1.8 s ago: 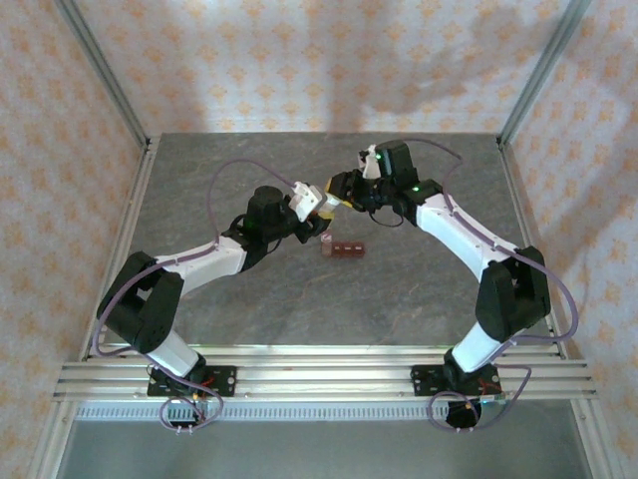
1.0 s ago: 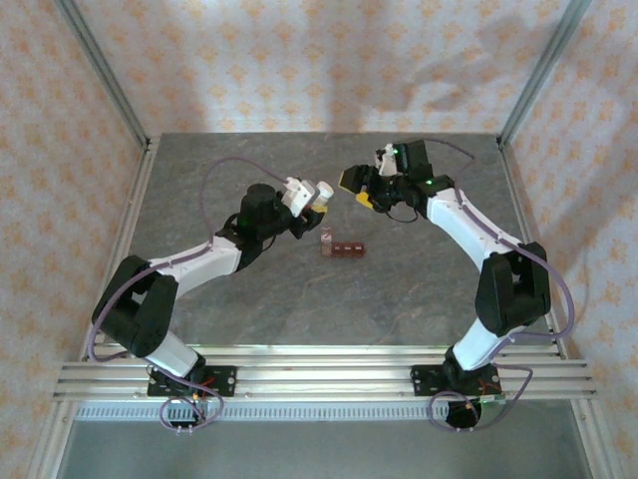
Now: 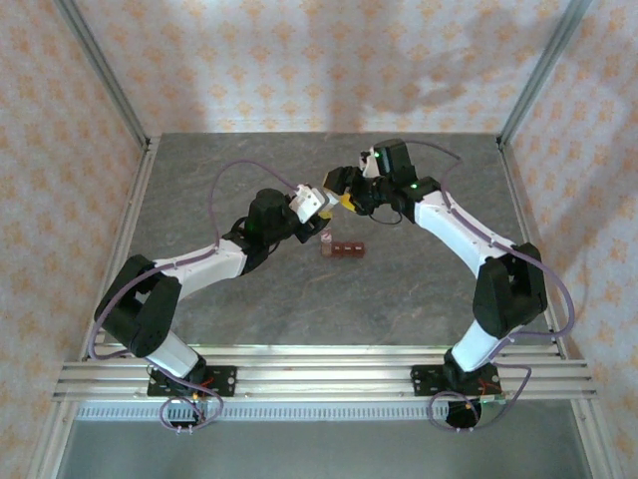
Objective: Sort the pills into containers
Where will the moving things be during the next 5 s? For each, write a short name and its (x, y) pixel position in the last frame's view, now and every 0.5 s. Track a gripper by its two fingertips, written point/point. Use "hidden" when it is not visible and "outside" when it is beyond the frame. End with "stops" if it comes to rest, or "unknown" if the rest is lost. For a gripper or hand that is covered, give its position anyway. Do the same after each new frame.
white bottle cap: (333, 197) (334, 198) (330, 195) (332, 196) (335, 199) (335, 199) (340, 196) hidden hidden (401, 241) (401, 241)
robot's right gripper: (324, 186)/(339, 199) (328, 190)/(335, 195) (327, 188)/(343, 193) (339, 177)/(355, 190) (324, 189)/(339, 202) (329, 192)/(338, 199) (342, 186)/(350, 191) (377, 212)/(387, 215) (396, 235)/(406, 238) (392, 235)/(416, 243) (406, 212)/(439, 224)

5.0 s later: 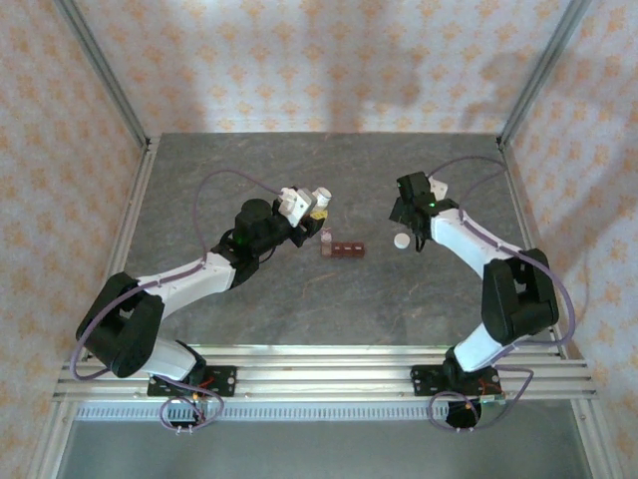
white pill bottle with orange label: (315, 209) (315, 209) (311, 221) (308, 236) (307, 245) (307, 247) (307, 247) (307, 249) (307, 250) stops
robot's left gripper: (313, 200)/(324, 211) (314, 200)/(324, 211) (311, 209)/(322, 220) (307, 231)/(317, 240) (305, 242)/(315, 251) (304, 245)/(315, 253) (304, 245)/(315, 253) (304, 246)/(315, 254) (304, 249)/(315, 257) stops
robot's right gripper: (405, 213)/(438, 225) (423, 210)/(456, 225) (387, 217)/(412, 228) (363, 227)/(373, 233) (356, 227)/(365, 233) (351, 231)/(359, 235) (352, 245)/(360, 250) (352, 233)/(374, 243) (359, 239)/(387, 247) (357, 247)/(384, 253) (355, 253)/(383, 256)

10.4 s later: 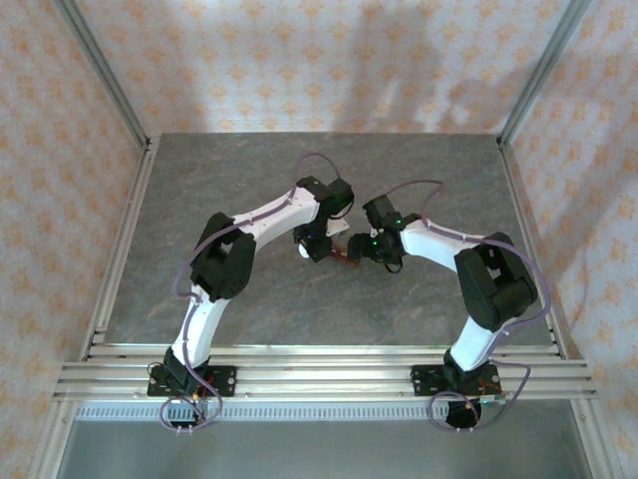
white pill bottle with orange label: (315, 247) (315, 249) (315, 249) (314, 249) (315, 242) (316, 233) (326, 211) (331, 204) (333, 209) stops
robot's left gripper: (306, 246)/(314, 257) (306, 247)/(314, 258) (306, 248)/(315, 258) (307, 250)/(316, 260) (306, 242)/(316, 252) (310, 230)/(321, 239) (324, 206)/(335, 216) (331, 192)/(342, 203) (337, 203)/(346, 215) stops
robot's right gripper: (355, 254)/(382, 257) (355, 254)/(382, 257) (355, 254)/(382, 256) (355, 254)/(382, 256) (356, 254)/(384, 256) (356, 238)/(385, 241) (368, 232)/(398, 235) (386, 223)/(417, 229) (402, 220)/(433, 228) (403, 222)/(434, 229) (396, 236)/(424, 241)

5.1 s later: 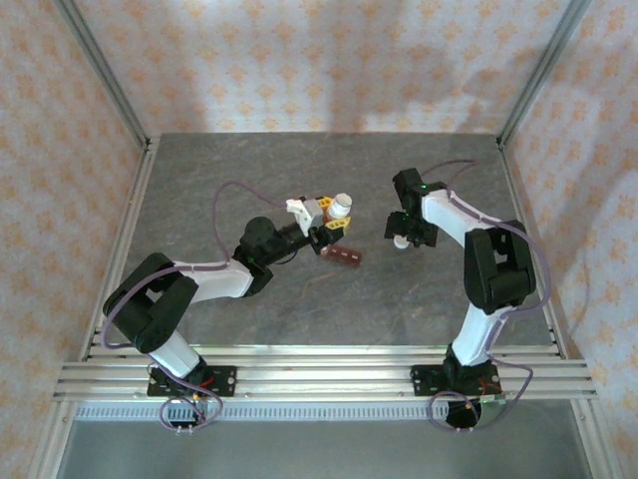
white pill bottle with orange label: (336, 212) (336, 211) (336, 211) (336, 211) (338, 215) (340, 219) (341, 220) (340, 219) (338, 219) (336, 222) (335, 224)
white bottle cap: (401, 241) (401, 241) (403, 241) (401, 237) hidden hidden (358, 192) (350, 205) (347, 208) (344, 212) (342, 214)
robot's left gripper: (340, 203)/(349, 217) (339, 202)/(348, 216) (339, 202)/(348, 216) (339, 203)/(348, 216) (341, 207)/(349, 220) (344, 212)/(352, 225) (344, 212)/(353, 225) (343, 212)/(352, 224) (342, 211)/(350, 224) (339, 215)/(347, 227) (337, 219)/(345, 231)
robot's right gripper: (396, 237)/(423, 242) (395, 241)/(416, 244) (399, 241)/(411, 243) (395, 229)/(407, 231) (377, 188)/(390, 191) (371, 175)/(383, 178) (353, 192)/(364, 193) (350, 207)/(361, 207) (345, 211)/(356, 211) (342, 215)/(353, 214) (339, 217)/(350, 218)

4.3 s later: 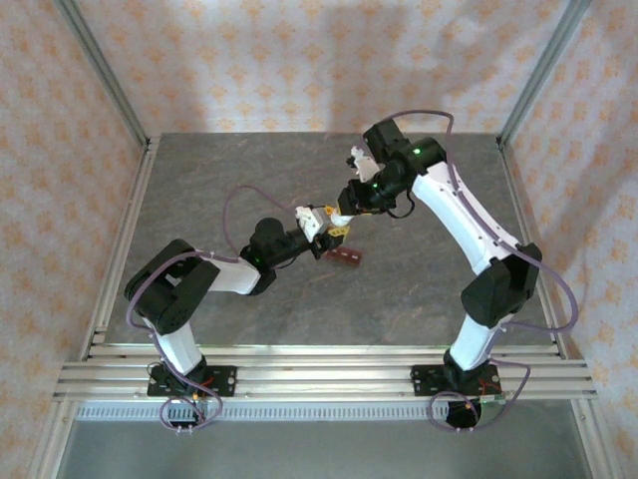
robot's right gripper: (343, 213)/(353, 212) (341, 215)/(352, 216) (335, 215)/(350, 219) (324, 189)/(349, 196) (343, 183)/(371, 191) (338, 201)/(363, 197) (336, 211)/(357, 208) (338, 213)/(349, 212) (337, 213)/(348, 217) (330, 188)/(356, 196) (342, 192)/(369, 192)

